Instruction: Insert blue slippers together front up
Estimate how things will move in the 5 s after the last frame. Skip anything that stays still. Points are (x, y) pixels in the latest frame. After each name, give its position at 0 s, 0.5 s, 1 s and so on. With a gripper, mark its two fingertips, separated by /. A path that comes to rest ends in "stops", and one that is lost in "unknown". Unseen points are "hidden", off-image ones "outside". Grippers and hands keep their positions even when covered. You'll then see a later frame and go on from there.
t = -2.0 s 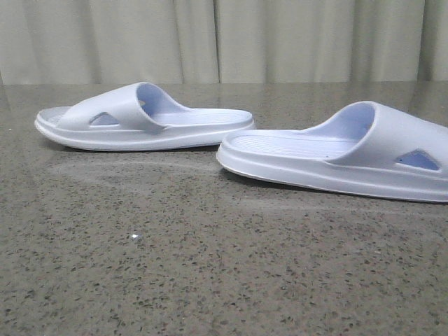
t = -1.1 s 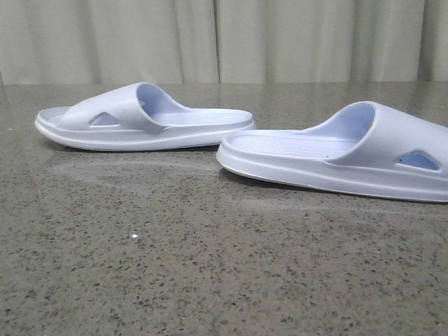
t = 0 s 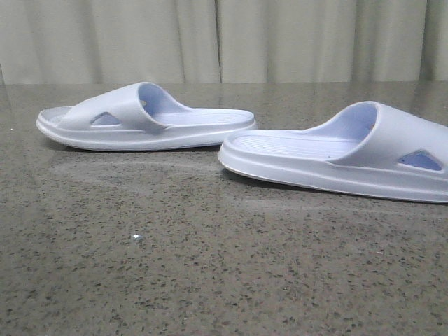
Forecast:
pale blue slipper: (143, 123) (143, 123) (143, 123) (143, 123) (143, 123) (143, 123) (135, 119) (114, 109) (95, 89) (106, 60) (134, 62)
pale blue slipper: (357, 156) (357, 156) (357, 156) (356, 156) (353, 156) (350, 156) (347, 152) (344, 144) (329, 89) (306, 21) (279, 47)
left gripper: outside outside outside outside outside (56, 98)/(22, 123) (54, 93)/(24, 117) (33, 79)/(12, 97) (7, 55)/(0, 71) (10, 27)/(5, 44) (46, 19)/(30, 37)
right gripper: outside outside outside outside outside outside outside outside outside (425, 9)/(439, 23) (386, 41)/(401, 54)

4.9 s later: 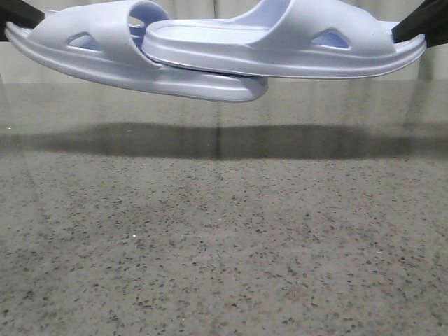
pale blue slipper: (133, 55) (140, 91) (148, 96) (155, 101) (164, 109) (175, 123) (183, 135) stops
pale blue slipper: (285, 41) (253, 72) (254, 87) (254, 102) (255, 109) (256, 103) (260, 102) stops
left gripper: (42, 19)/(25, 36) (64, 22)/(48, 38) (71, 29)/(54, 45) (77, 37)/(59, 52) (81, 40)/(60, 57) (81, 38)/(54, 60) (63, 15)/(34, 41) outside outside outside outside
right gripper: (393, 34)/(409, 48) (356, 66)/(371, 79) (353, 61)/(367, 77) (350, 56)/(362, 76) (351, 51)/(362, 73) (358, 46)/(369, 69) (365, 42)/(374, 60) outside outside outside outside

